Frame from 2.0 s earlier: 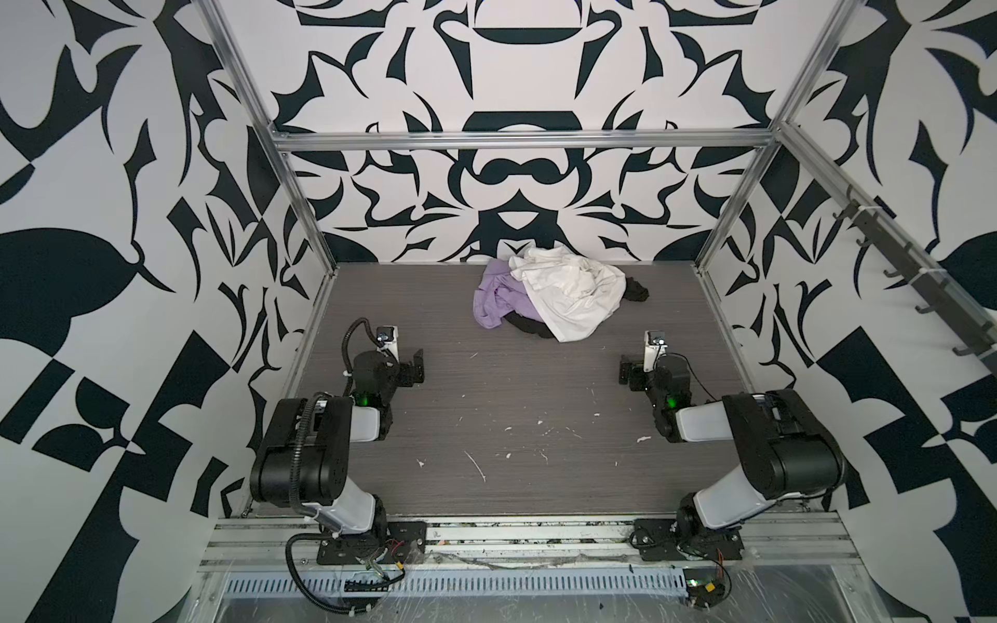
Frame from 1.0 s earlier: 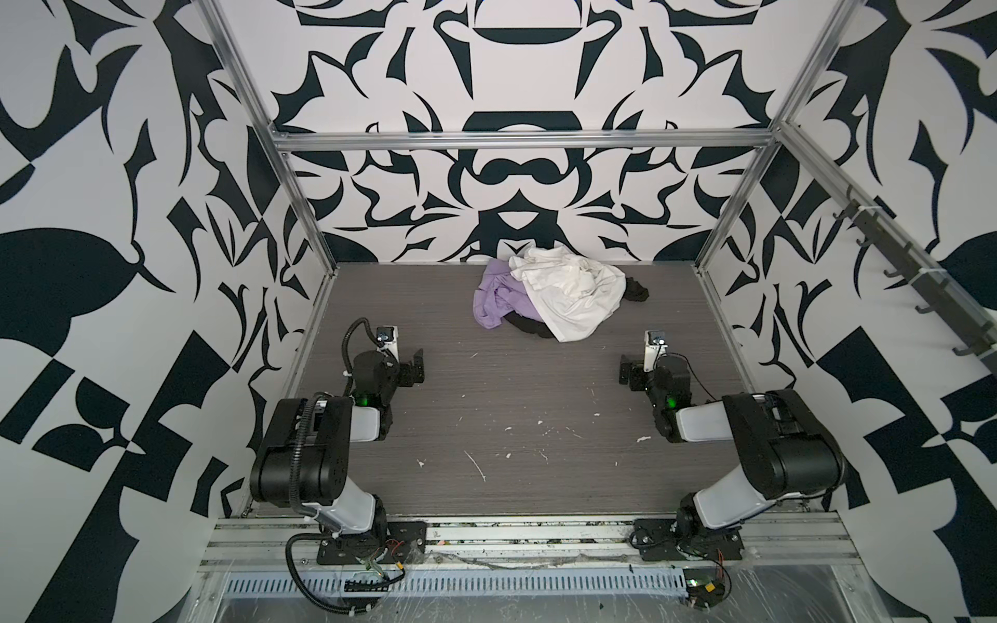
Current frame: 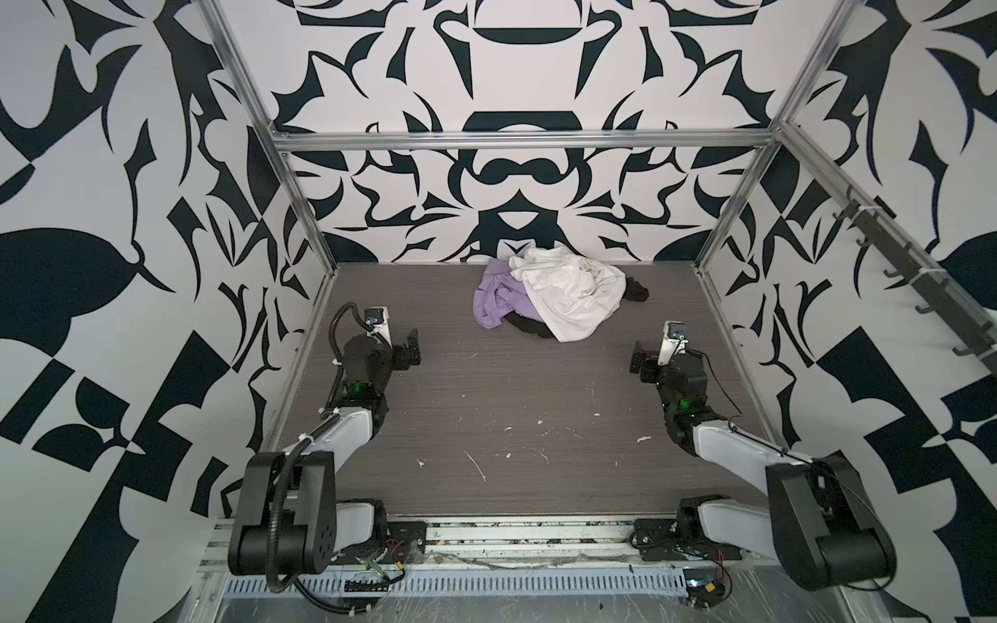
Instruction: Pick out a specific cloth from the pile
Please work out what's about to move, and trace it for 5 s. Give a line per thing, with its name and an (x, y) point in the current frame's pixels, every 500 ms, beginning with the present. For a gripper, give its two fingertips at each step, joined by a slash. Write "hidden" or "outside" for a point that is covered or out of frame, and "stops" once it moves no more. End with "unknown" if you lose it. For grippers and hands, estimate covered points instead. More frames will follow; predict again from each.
robot's left gripper: (376, 331)/(415, 330) (427, 307)/(461, 309) (467, 302)/(488, 299) (478, 295)/(496, 291) (484, 286)/(501, 281) (486, 289)/(502, 284) (492, 289)/(502, 285) (498, 288)/(501, 288) stops
robot's right gripper: (638, 343)/(680, 347) (608, 329)/(648, 334) (562, 328)/(596, 325) (547, 328)/(579, 323) (539, 329)/(569, 322) (538, 330)/(568, 323) (538, 332)/(568, 325) (537, 334)/(567, 326) (538, 331)/(568, 323) stops

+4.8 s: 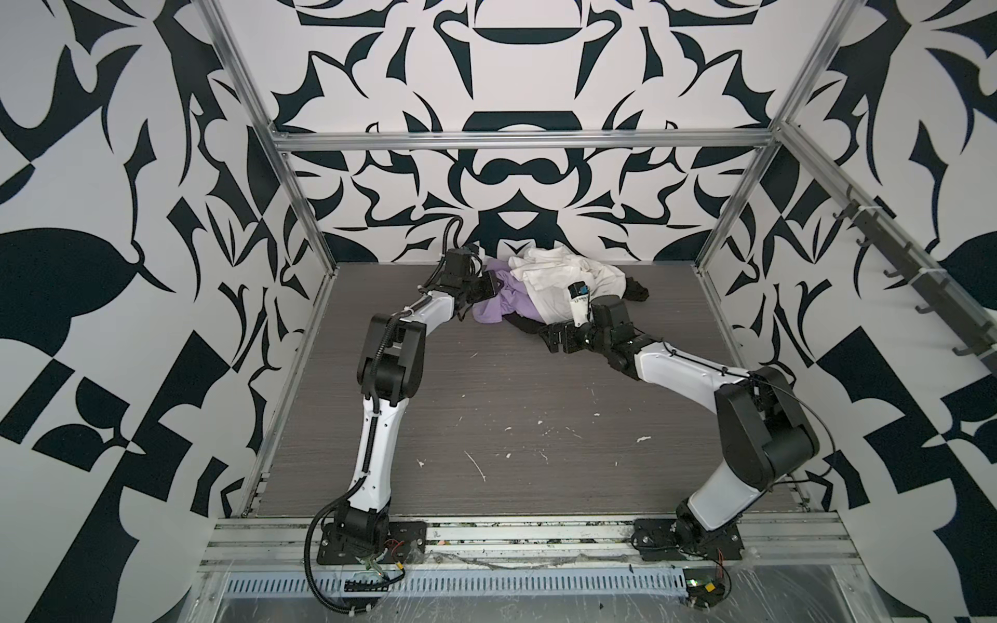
purple cloth: (505, 293) (508, 291) (512, 290) (517, 289) (523, 285) (529, 281) (531, 276) (532, 274) (534, 274) (530, 277) (526, 287)
white cloth: (569, 290) (569, 289) (571, 288) (574, 287) (578, 286) (581, 282) (583, 278) (584, 275) (581, 277) (576, 286) (571, 294)
robot's left gripper: (503, 283)/(504, 283) (506, 280)/(507, 279) (519, 272)/(520, 271) (527, 259)/(528, 259) (533, 247)/(534, 246) (540, 230)/(541, 230) (540, 219)/(541, 219) (540, 210)/(541, 210) (545, 203)/(546, 203) stops
robot's right gripper: (539, 331)/(570, 323) (545, 328)/(577, 319) (549, 324)/(583, 315) (549, 324)/(583, 315) (551, 321)/(585, 313) (554, 318)/(588, 311) (556, 318)/(590, 310) (559, 318)/(594, 308) (557, 334)/(587, 309) (553, 335)/(579, 303) (543, 338)/(564, 304)

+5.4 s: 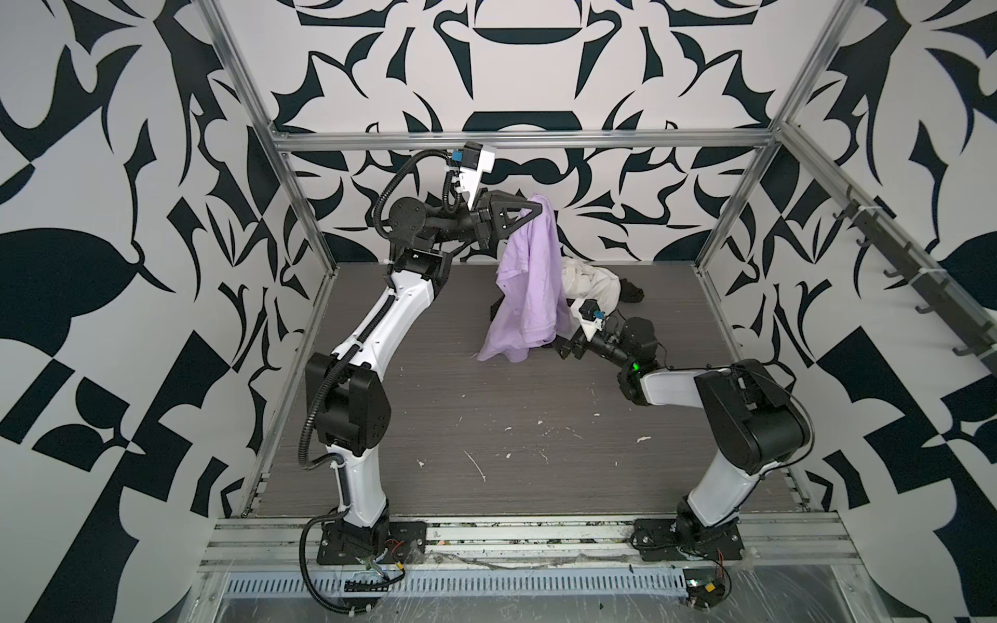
purple cloth: (528, 287) (525, 285) (524, 285) (526, 287) (529, 291) (535, 302) (541, 322) (550, 355) (548, 378) (538, 397) (534, 409)
robot's left gripper: (541, 206)/(541, 207) (540, 203)/(540, 204) (540, 203)/(540, 204) (538, 201)/(538, 202) (537, 199)/(537, 200) (537, 202)/(537, 203) (542, 226)/(542, 227) (554, 268)/(555, 270) (549, 298)/(550, 299) (527, 327)/(528, 328) (522, 352)/(522, 353)
robot's right gripper: (541, 331)/(562, 301) (536, 326)/(551, 303) (533, 318)/(542, 305) (535, 318)/(539, 311) (538, 324)/(539, 321) (544, 334)/(545, 331) (549, 353)/(550, 351) (569, 383)/(570, 380) (566, 394)/(567, 391) (557, 405)/(557, 403) (554, 417)/(555, 414)

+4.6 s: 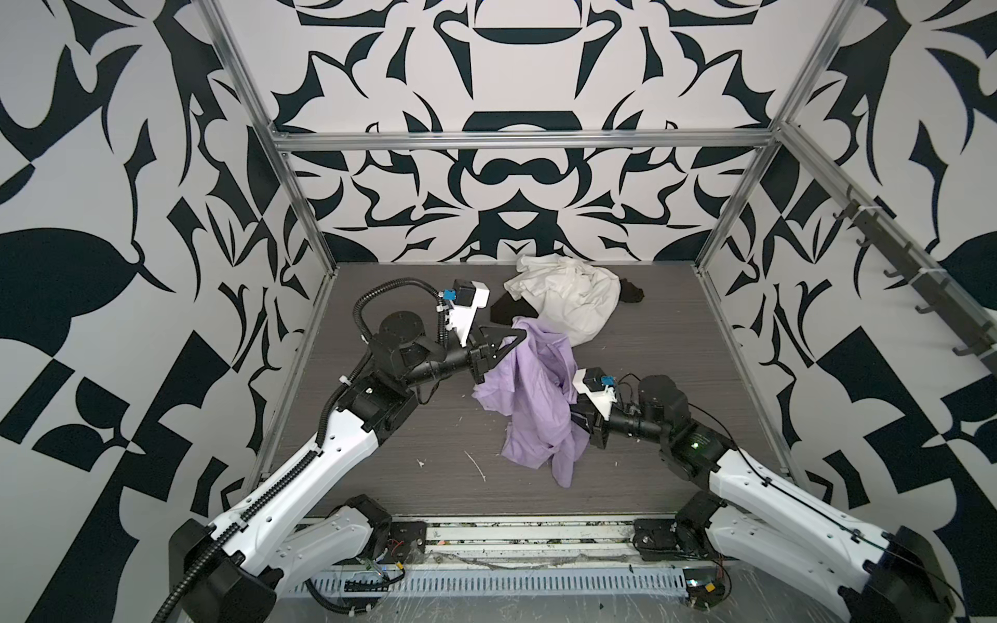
purple cloth: (536, 400) (533, 411) (522, 426) (513, 432) (515, 434) (521, 436) (531, 440) (540, 452) stops
robot's left gripper: (526, 332)/(527, 333) (520, 357)/(521, 358) (510, 379)/(511, 380) (508, 390)/(509, 391) (508, 390)/(509, 391) (513, 390)/(514, 390) (540, 406)/(541, 407) (568, 442)/(569, 443) (587, 452)/(587, 453) (586, 455)/(593, 464) (590, 434)/(604, 452)
robot's right gripper: (555, 407)/(556, 405) (555, 417)/(556, 415) (551, 440)/(553, 438) (537, 459)/(541, 453) (529, 469)/(539, 453) (559, 450)/(571, 440) (560, 444)/(571, 439) (589, 421)/(598, 419) (603, 422)/(611, 422) (611, 422)/(617, 423) (602, 425)/(612, 425)

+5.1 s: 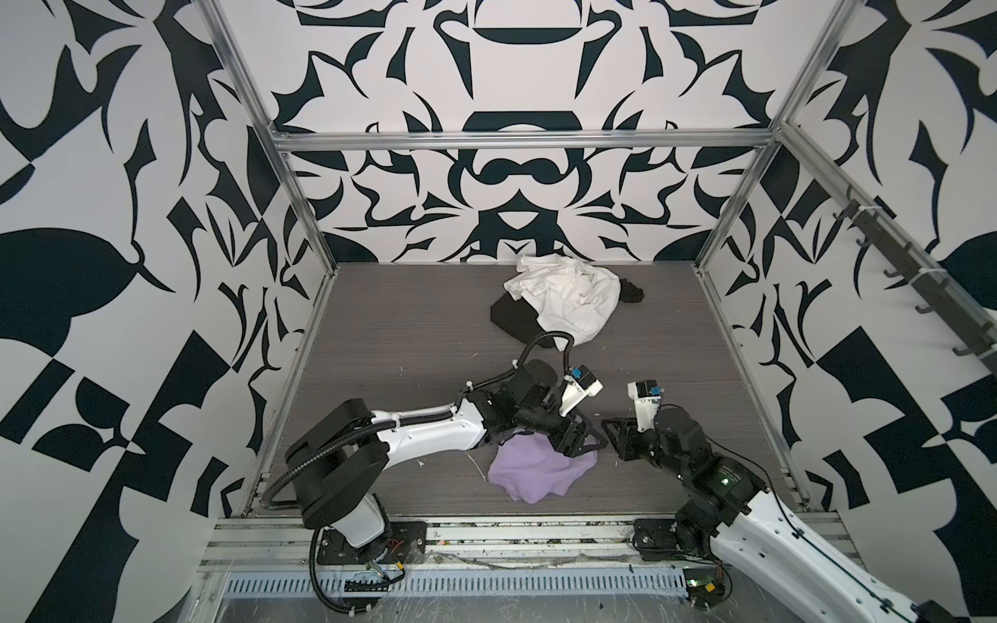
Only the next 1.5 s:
robot's left gripper: (592, 425)/(606, 445) (502, 367)/(538, 391) (399, 361)/(436, 370) (380, 353)/(418, 354)
robot's right gripper: (602, 423)/(612, 423) (622, 384)/(638, 381) (637, 383)/(653, 380) (631, 353)/(670, 353)

